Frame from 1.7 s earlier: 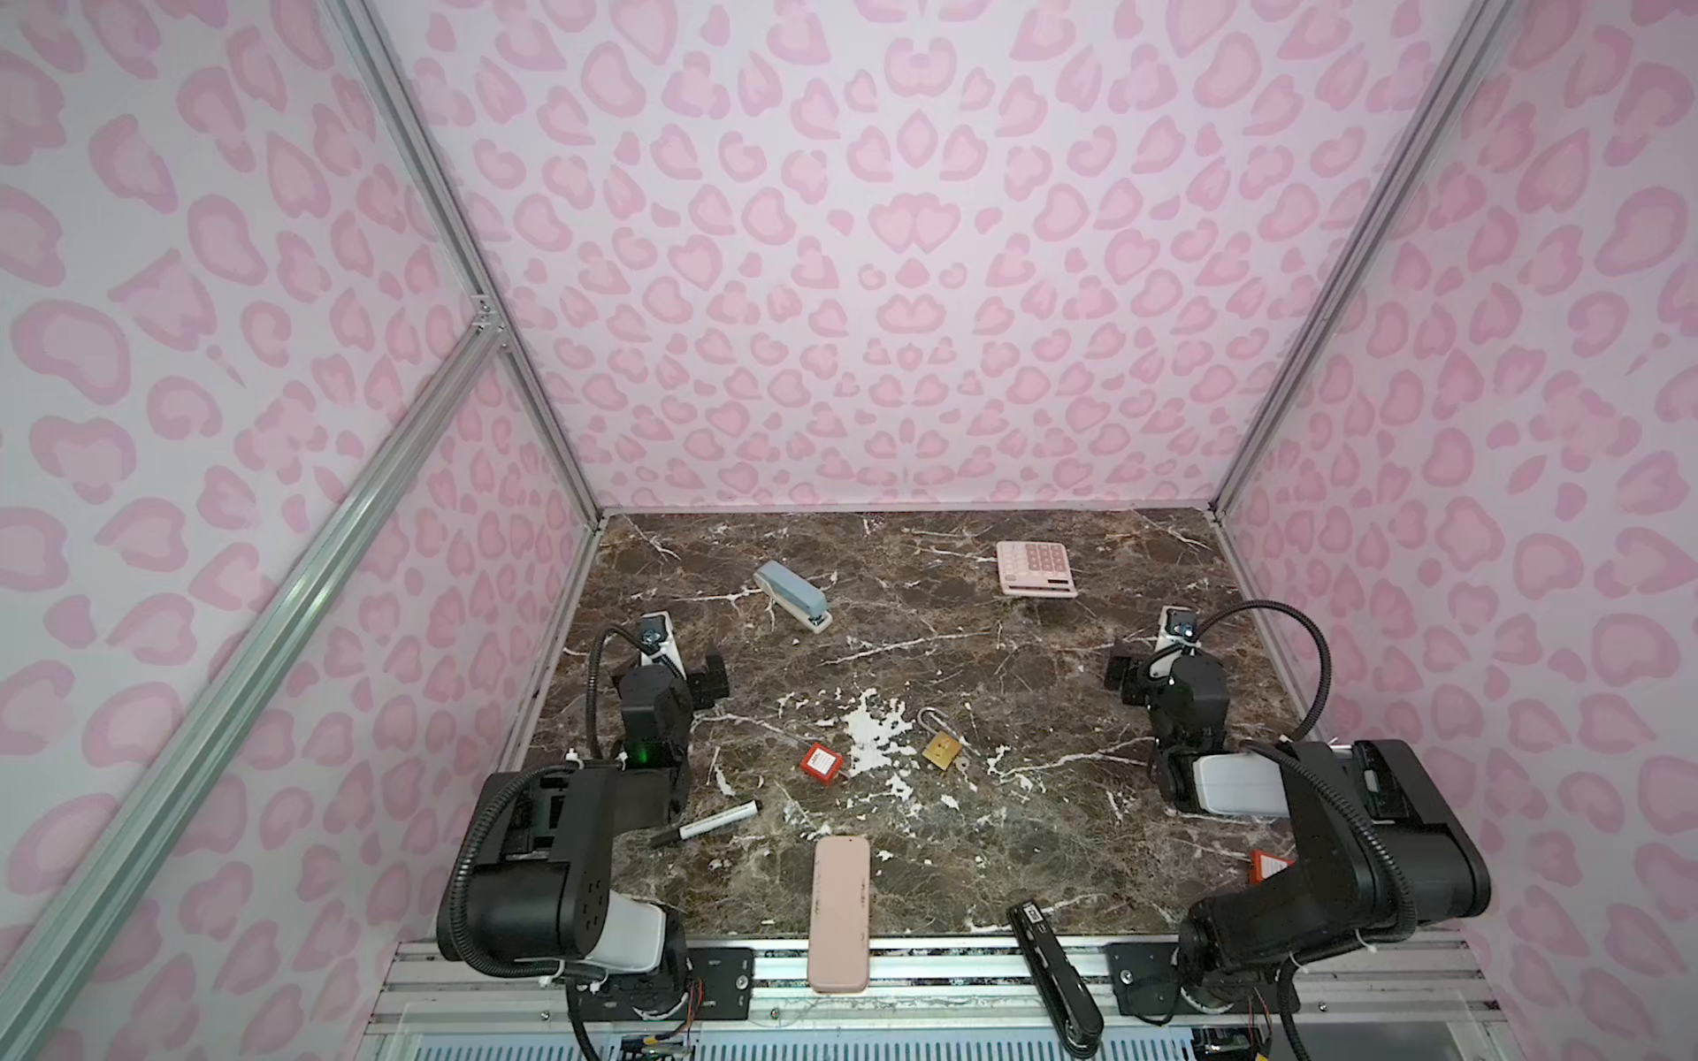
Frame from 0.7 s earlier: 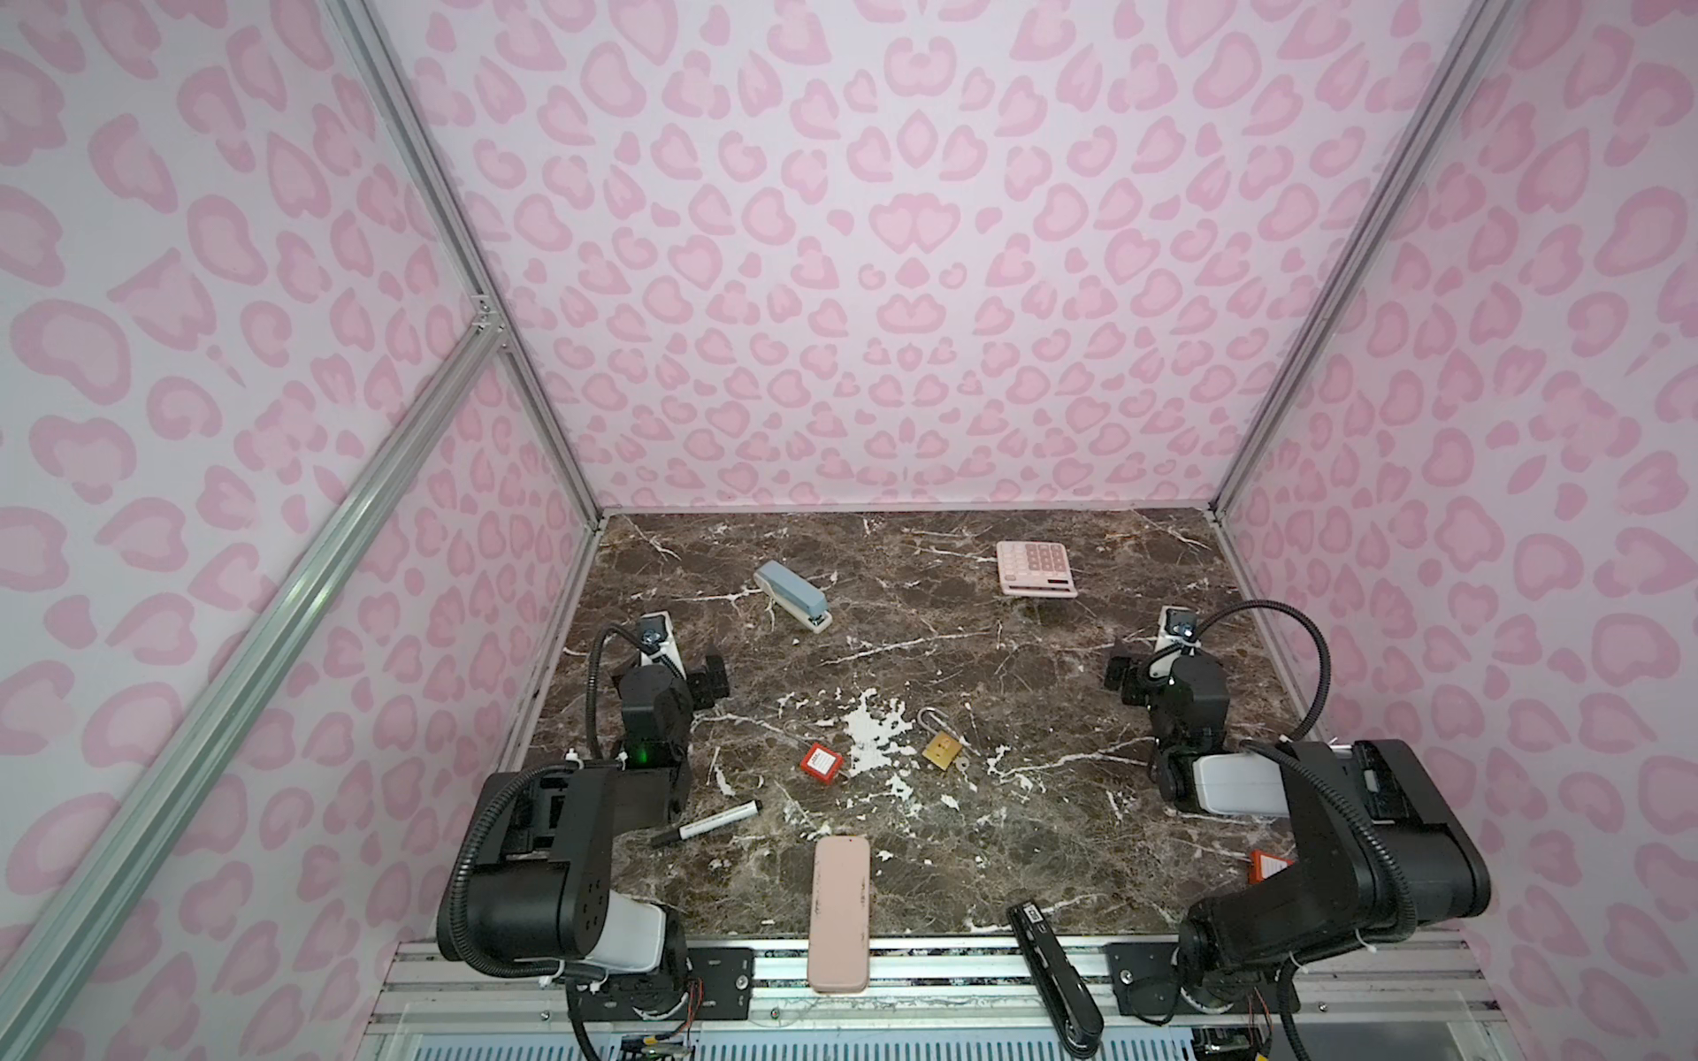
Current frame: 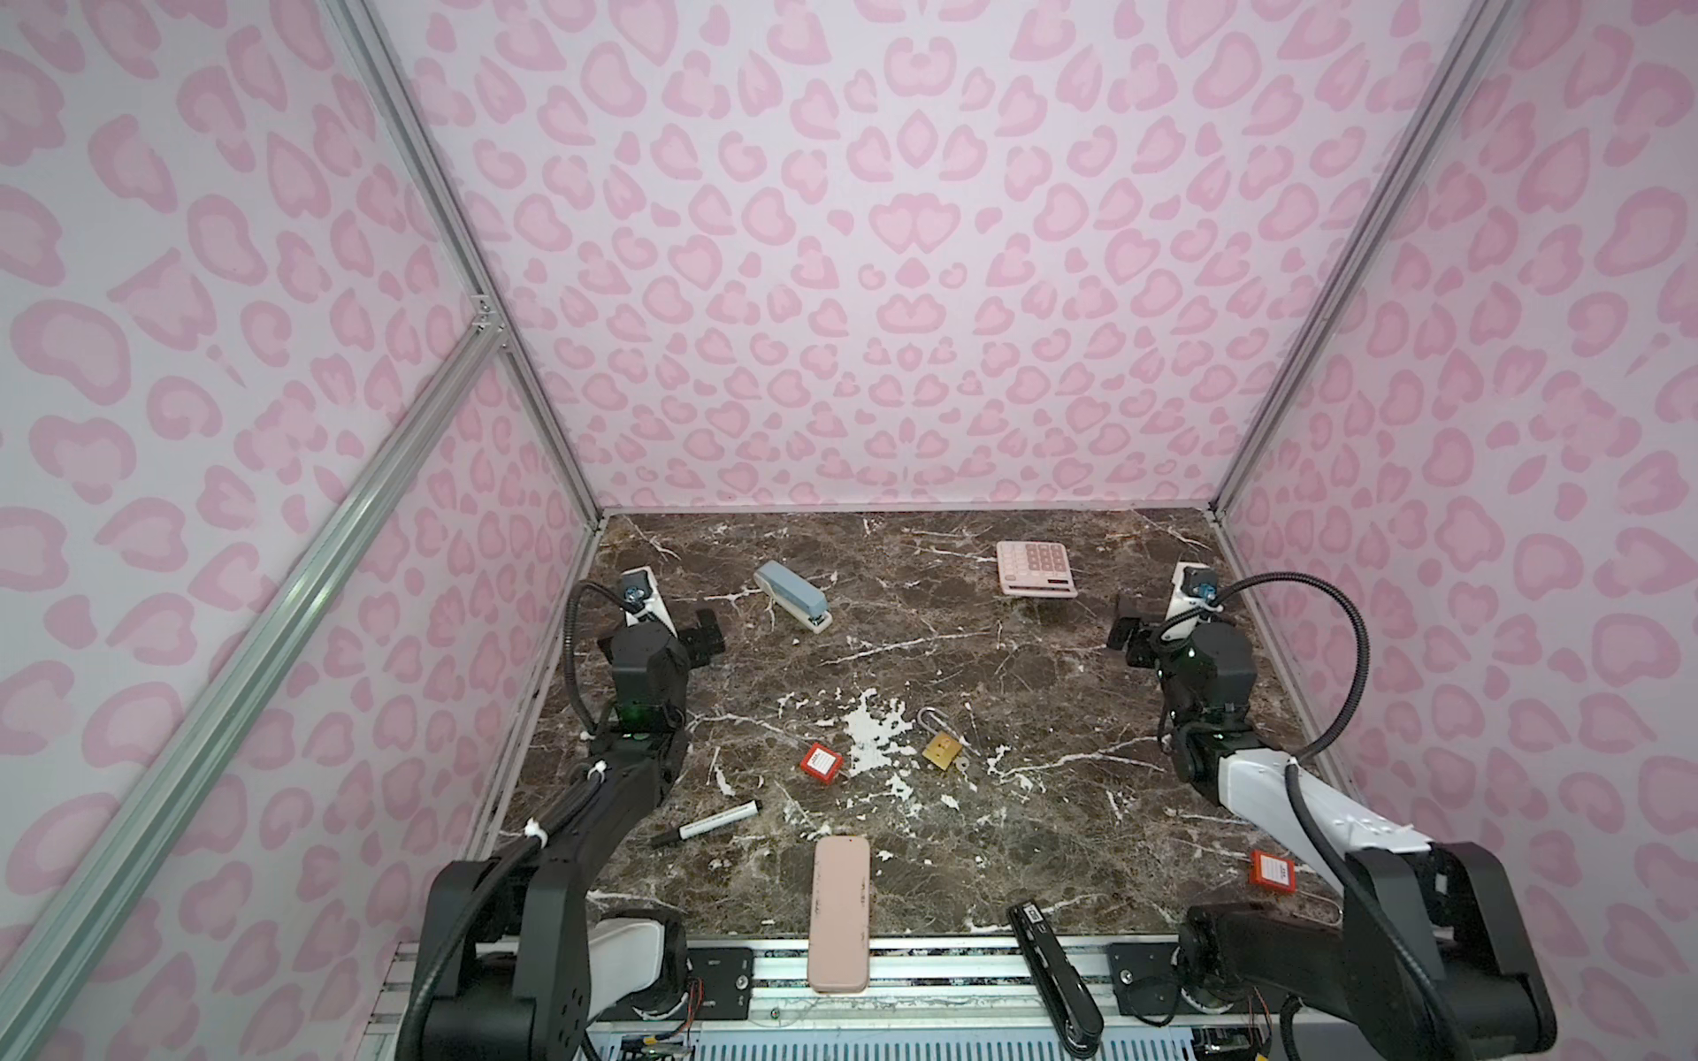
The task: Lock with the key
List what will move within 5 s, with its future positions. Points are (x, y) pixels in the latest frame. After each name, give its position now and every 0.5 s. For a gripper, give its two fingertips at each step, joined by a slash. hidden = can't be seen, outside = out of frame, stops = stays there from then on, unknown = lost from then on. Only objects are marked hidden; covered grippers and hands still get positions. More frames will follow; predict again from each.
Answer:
red padlock: (823, 761) (823, 761) (823, 761) (823, 761) (823, 761) (829, 741) (829, 708) (824, 694) (815, 672) (806, 645) (797, 619)
robot's left gripper: (632, 614)/(699, 599) (685, 712)/(742, 680) (718, 762)/(765, 726) (724, 764)/(769, 728) (729, 765)/(771, 729) (741, 758)/(777, 725) (800, 717)/(824, 696) (817, 709)/(832, 696) (820, 694)/(827, 688) (800, 662)/(806, 656) (797, 615)/(801, 611)
robot's right gripper: (1118, 597)/(1188, 603) (897, 710)/(942, 666) (820, 760)/(851, 712) (819, 777)/(842, 738) (817, 777)/(834, 748) (828, 760)/(840, 739) (834, 723)/(847, 703) (834, 716)/(846, 696) (823, 712)/(836, 689) (869, 650)/(888, 637) (842, 621)/(840, 623)

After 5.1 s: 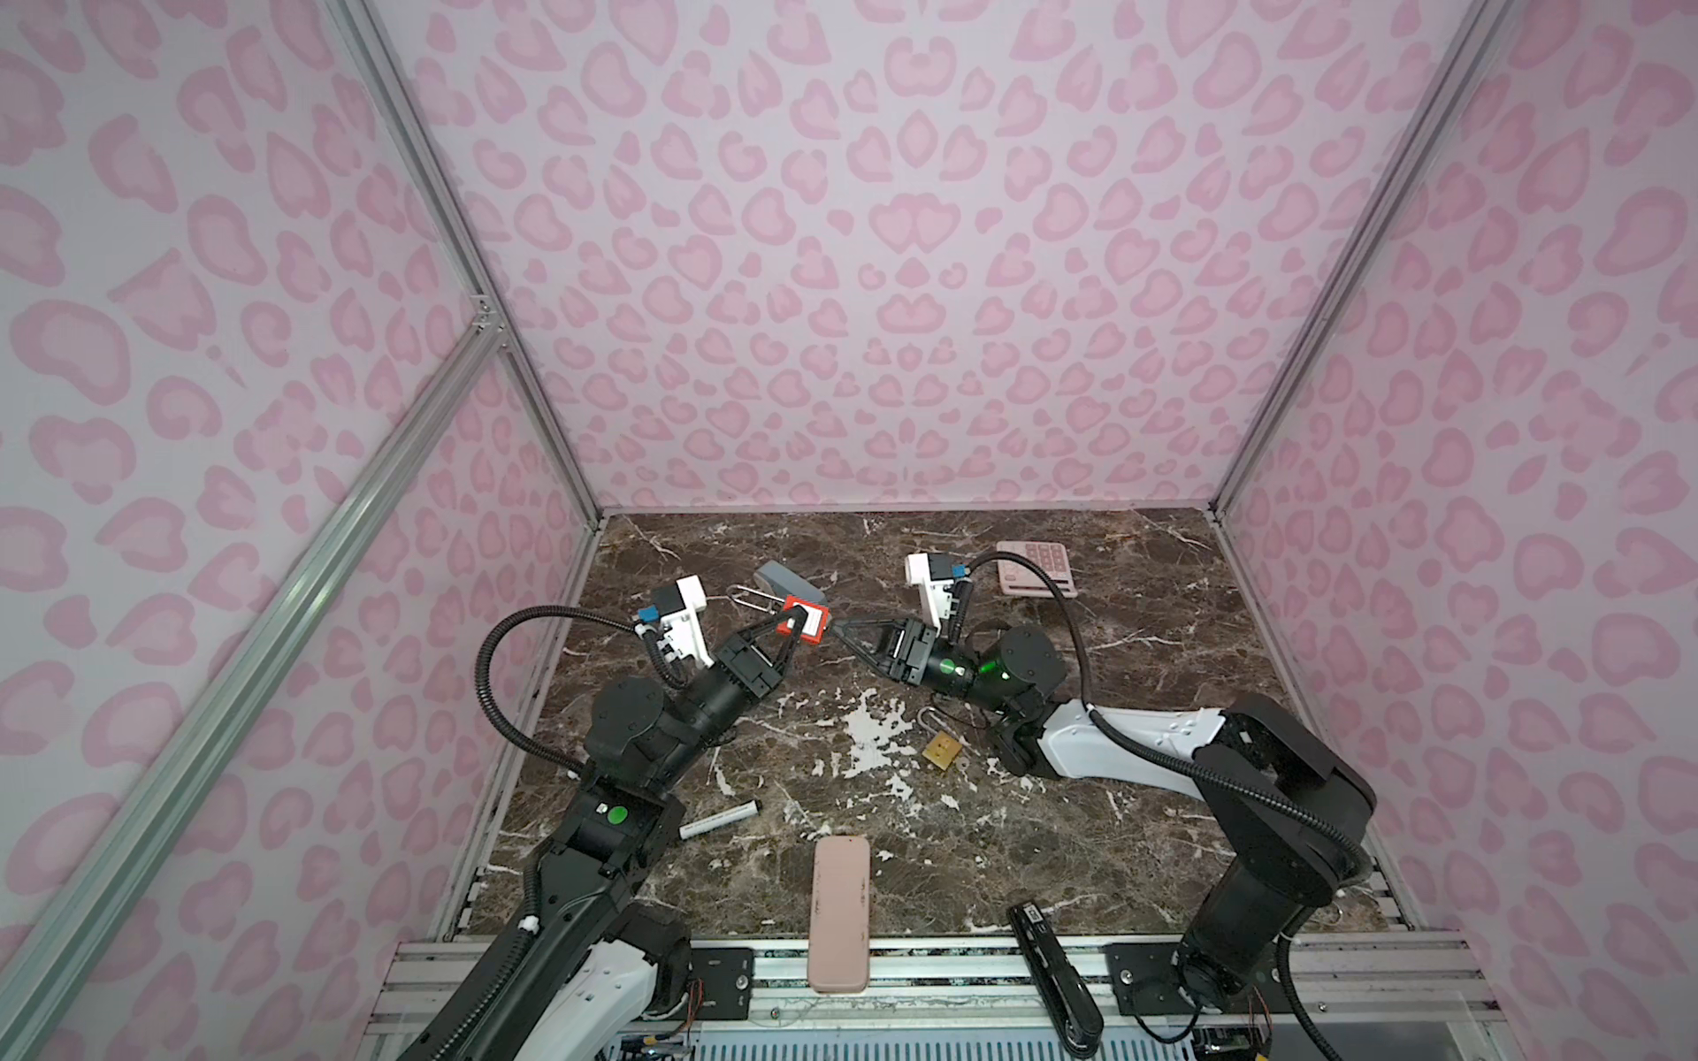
red padlock: (796, 615) (796, 615) (802, 615) (819, 620) (843, 635) (862, 638) (873, 630) stops
robot's right gripper: (836, 622)/(832, 624) (817, 622)/(809, 624) (811, 624)/(808, 625) (834, 617)/(831, 618) (856, 640)/(855, 640) (881, 637)/(883, 638) stops

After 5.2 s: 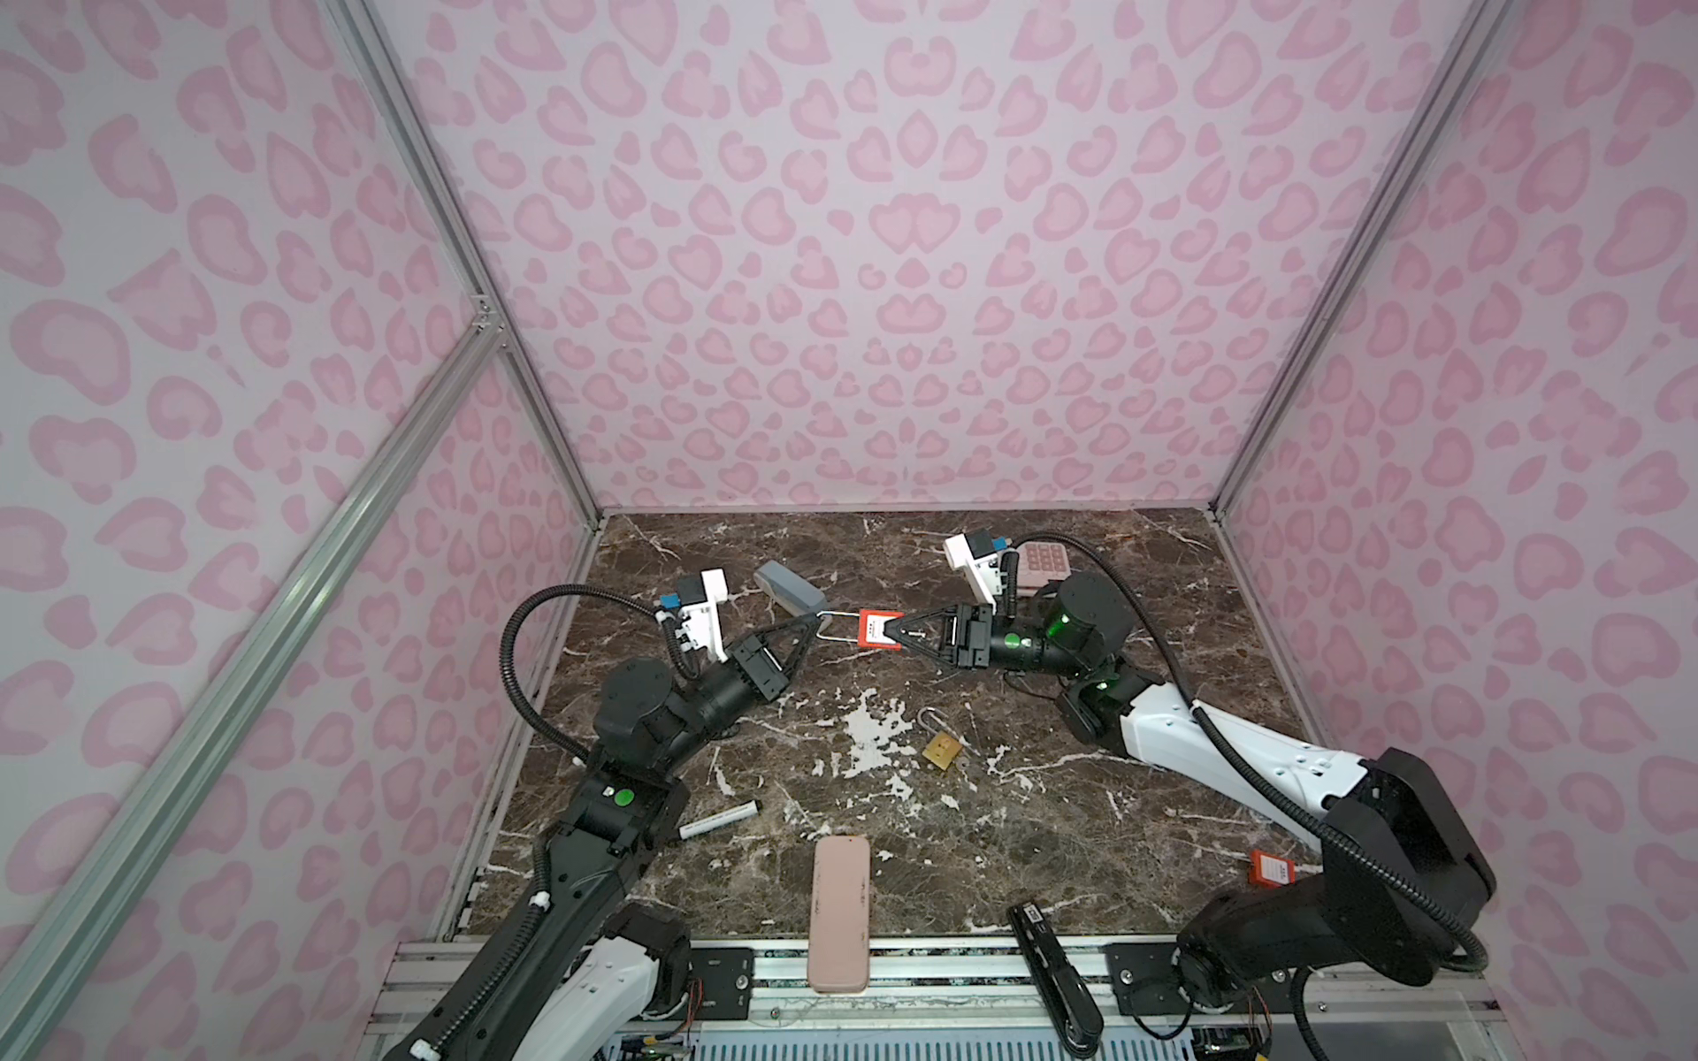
robot's left gripper: (818, 620)/(818, 620) (821, 617)/(822, 617) (822, 628)/(833, 621) (858, 630)/(871, 624) (860, 622)/(869, 617) (858, 618)/(862, 616) (857, 619)/(861, 616) (856, 619)/(861, 617) (856, 619)/(860, 617) (852, 625)/(857, 622) (846, 634)/(849, 630)

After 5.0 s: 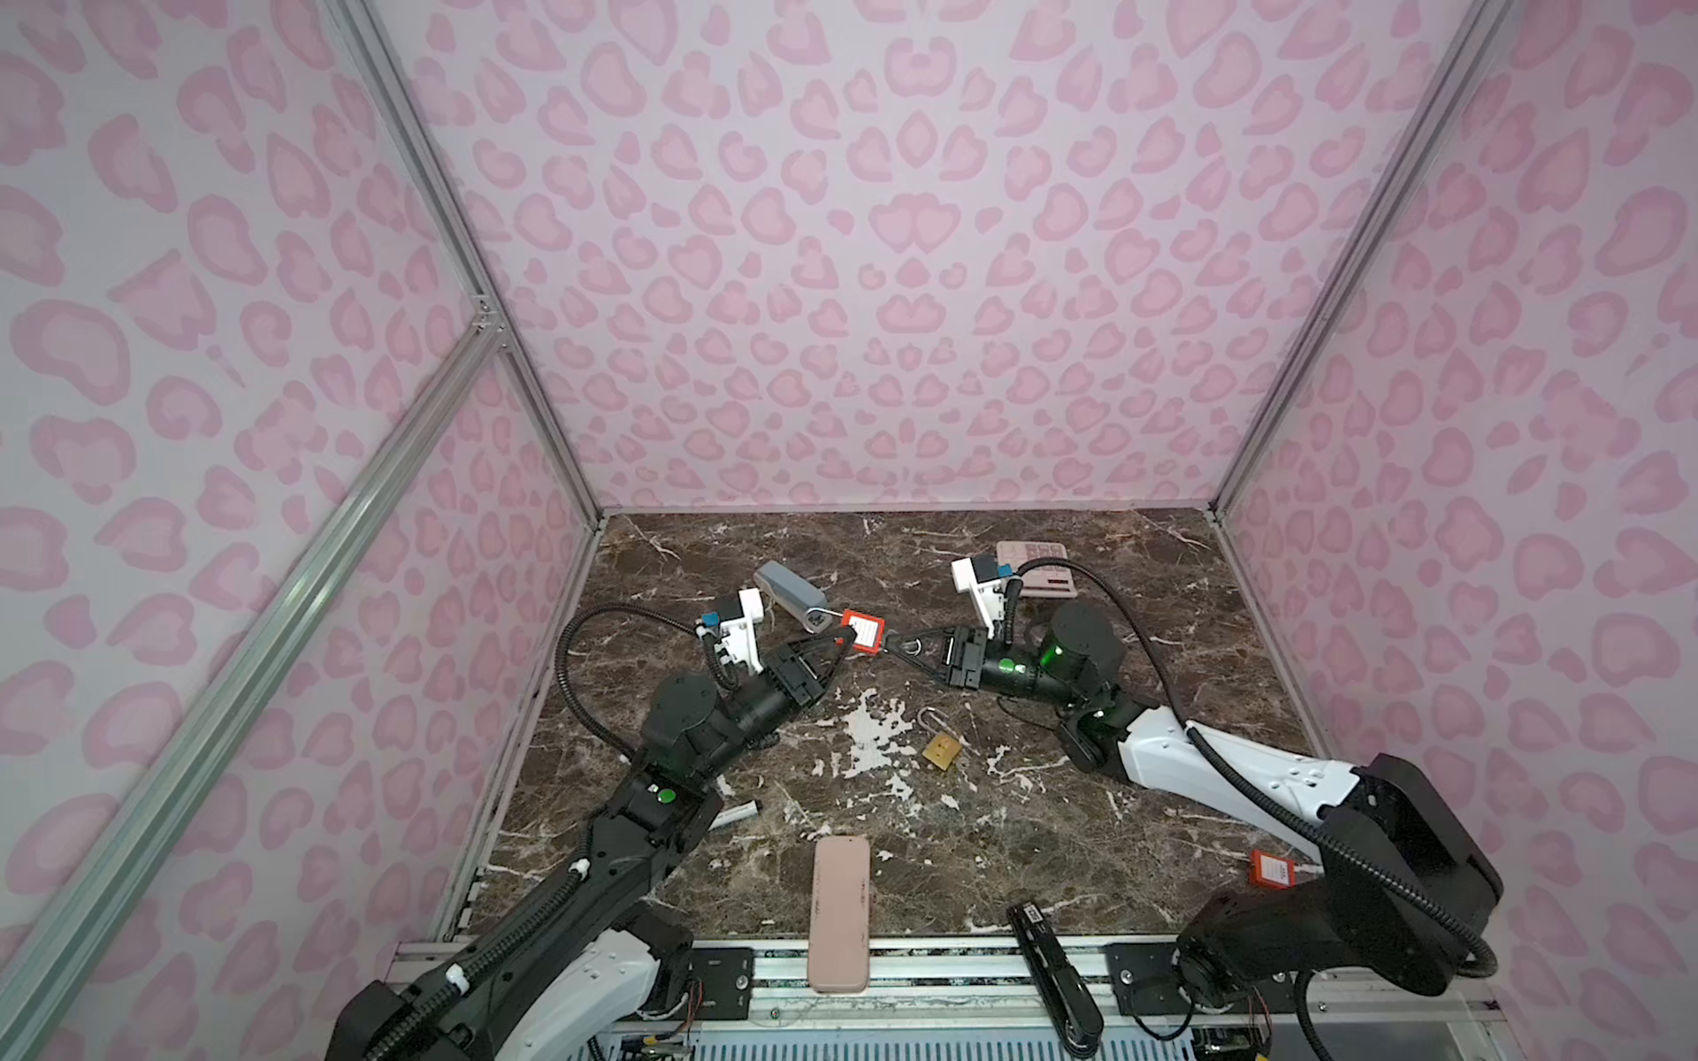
red padlock: (857, 631) (826, 627) (833, 657) (849, 696) (865, 735) stops
robot's left gripper: (846, 634)/(849, 630) (820, 630)/(824, 626) (823, 655)/(828, 650) (853, 705)/(862, 702) (859, 736)/(868, 734) (842, 735)/(873, 725) (852, 713)/(882, 703) (860, 710)/(889, 700) (861, 702)/(891, 691) (839, 691)/(870, 683) (823, 723)/(854, 713)
robot's right gripper: (889, 641)/(889, 642) (898, 641)/(898, 641) (937, 631)/(937, 632) (949, 638)/(949, 638) (952, 642)/(952, 642) (953, 642)/(953, 642) (954, 652)/(954, 652) (963, 665)/(964, 666) (954, 683)/(955, 684) (941, 713)/(942, 713) (909, 709)/(910, 710)

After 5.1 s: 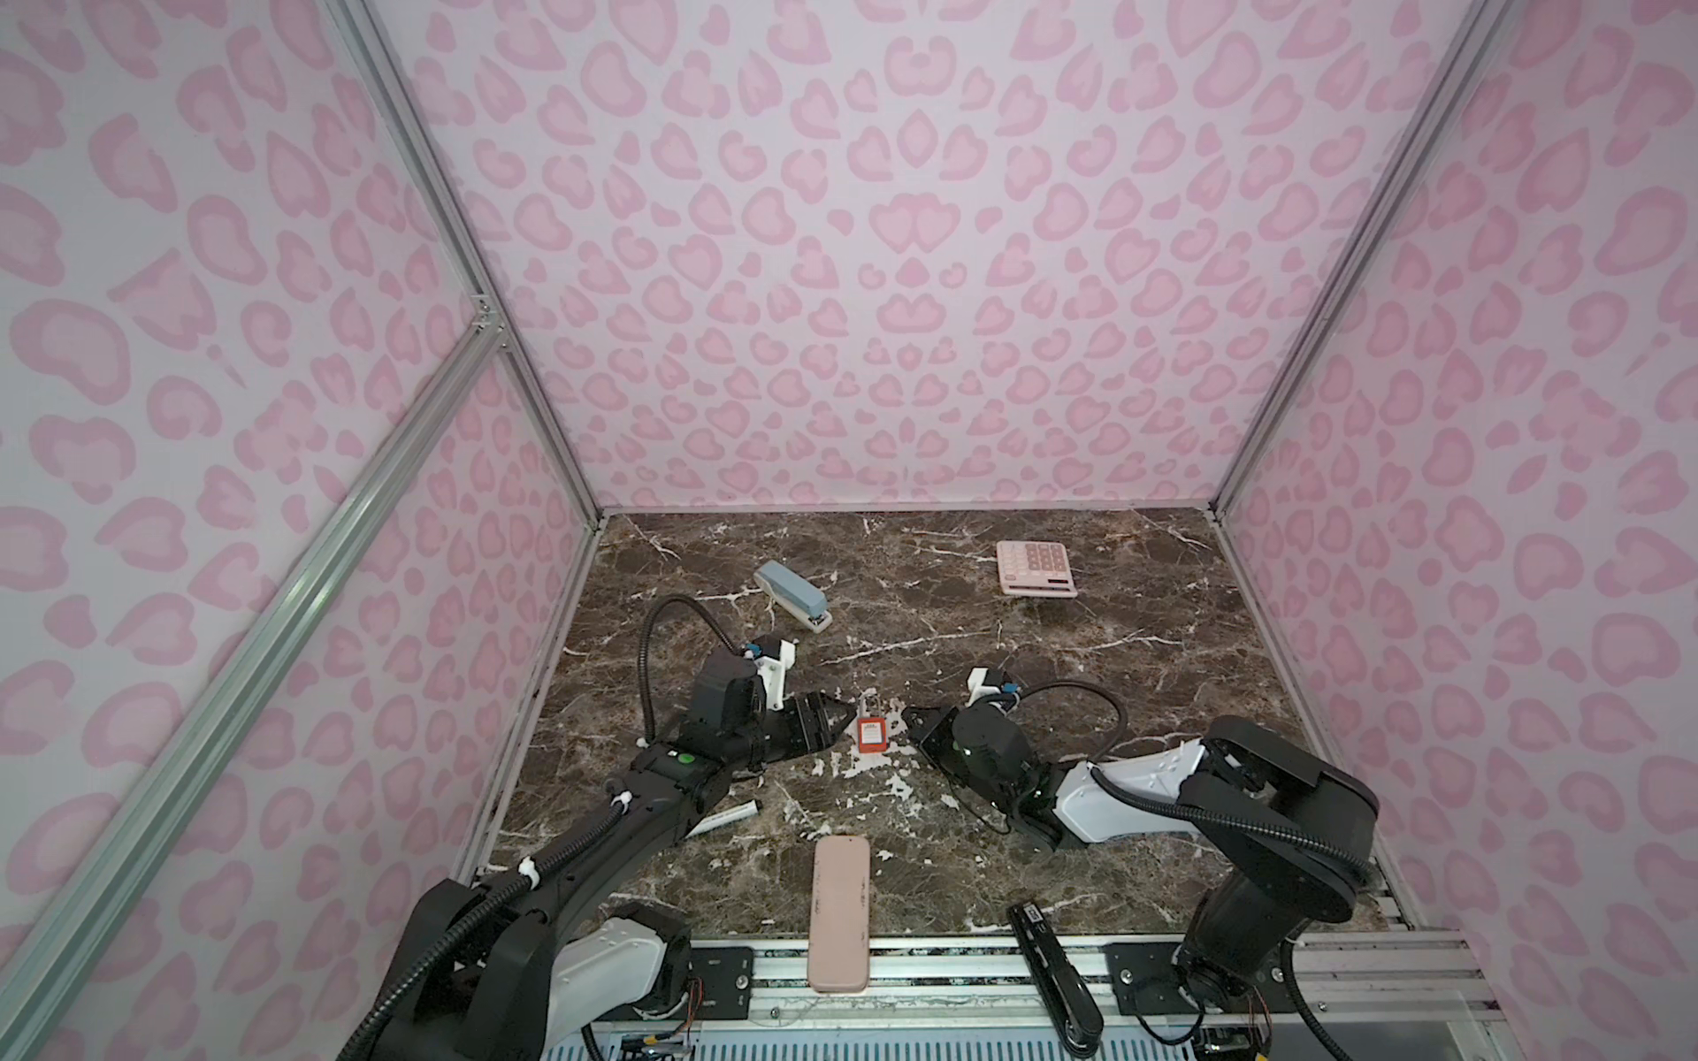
robot's right gripper: (905, 712)/(906, 713) (898, 721)/(899, 722) (891, 714)/(909, 740) (895, 707)/(921, 737) (888, 696)/(919, 723) (880, 705)/(912, 731) (875, 704)/(905, 730) (922, 663)/(962, 675) (945, 745)/(983, 722) (930, 768)/(962, 739) (936, 769)/(958, 748)

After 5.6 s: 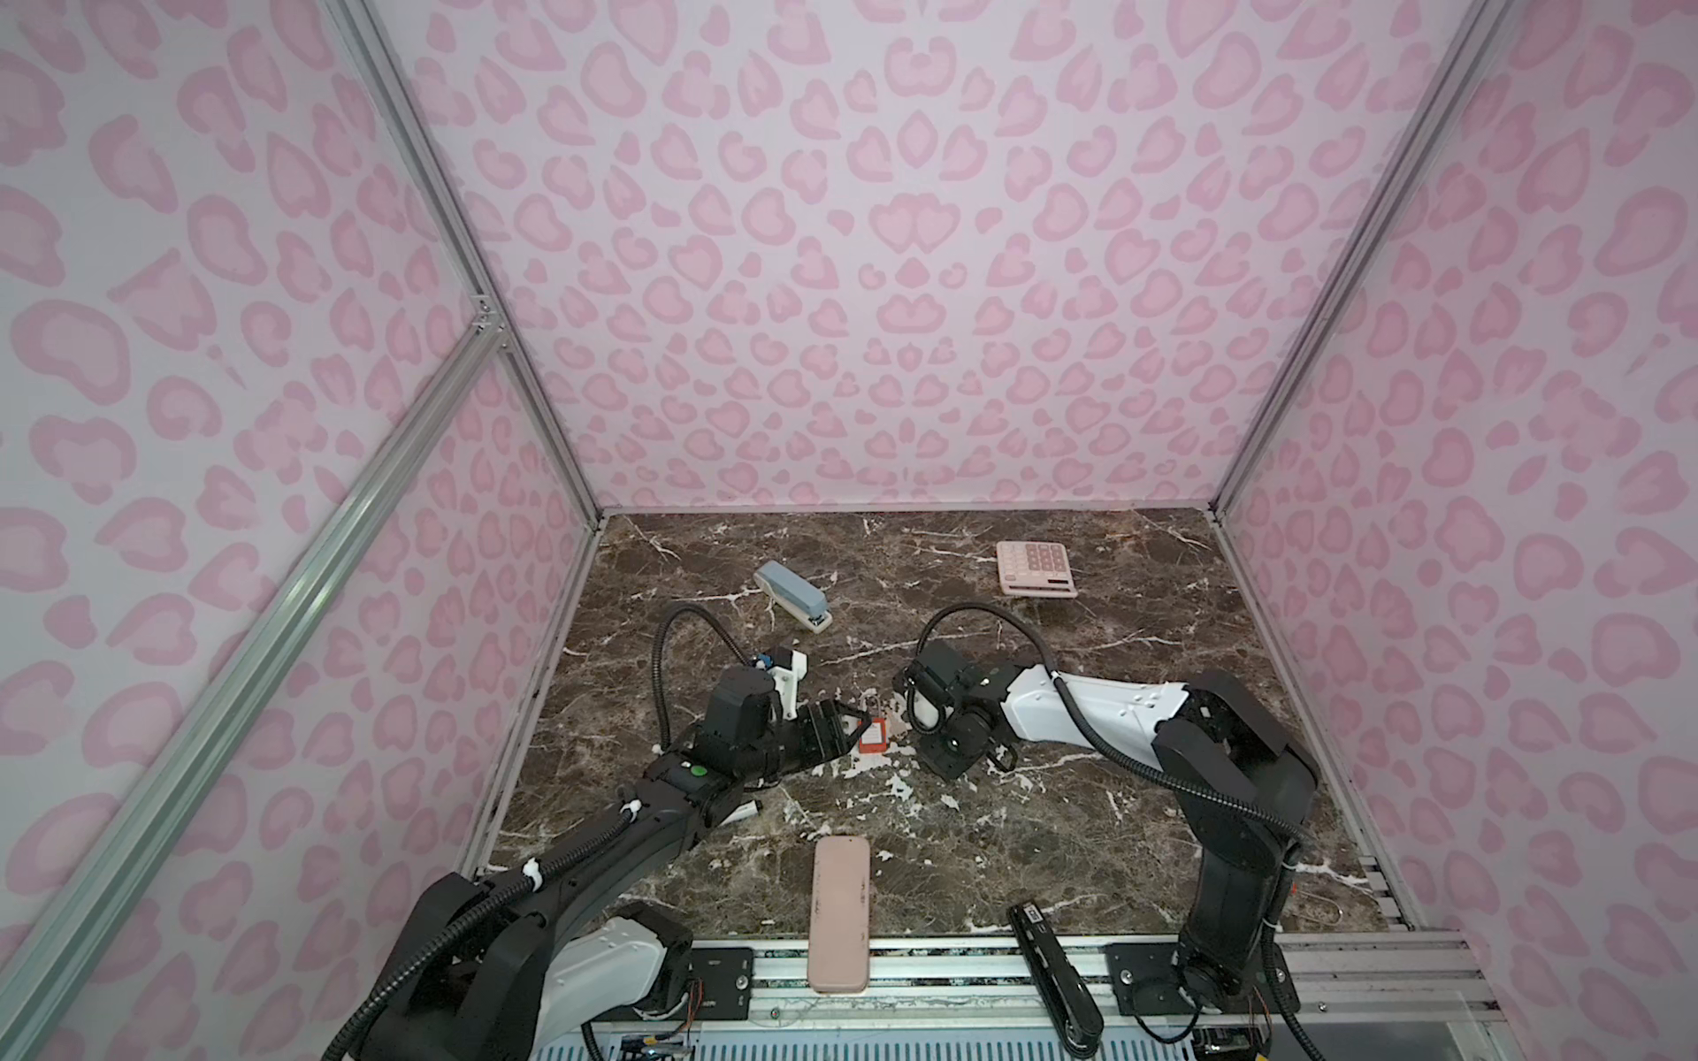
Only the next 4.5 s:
brass padlock: hidden hidden (905, 706) (887, 700) (888, 659) (894, 602) (918, 565) stops
robot's left gripper: (838, 733)/(869, 720) (845, 729)/(875, 716) (865, 714)/(887, 703) (877, 705)/(882, 702) (869, 693)/(875, 690) (891, 607)/(895, 605) (916, 569)/(918, 567) (919, 567)/(921, 566) (906, 575)/(915, 569) (859, 586)/(873, 580)
robot's right gripper: (931, 768)/(954, 746) (926, 753)/(947, 734) (903, 735)/(924, 716) (872, 727)/(891, 707) (871, 716)/(904, 684) (946, 604)/(966, 605) (933, 578)/(935, 584) (926, 575)/(925, 577) (920, 572)/(920, 573) (927, 608)/(928, 608)

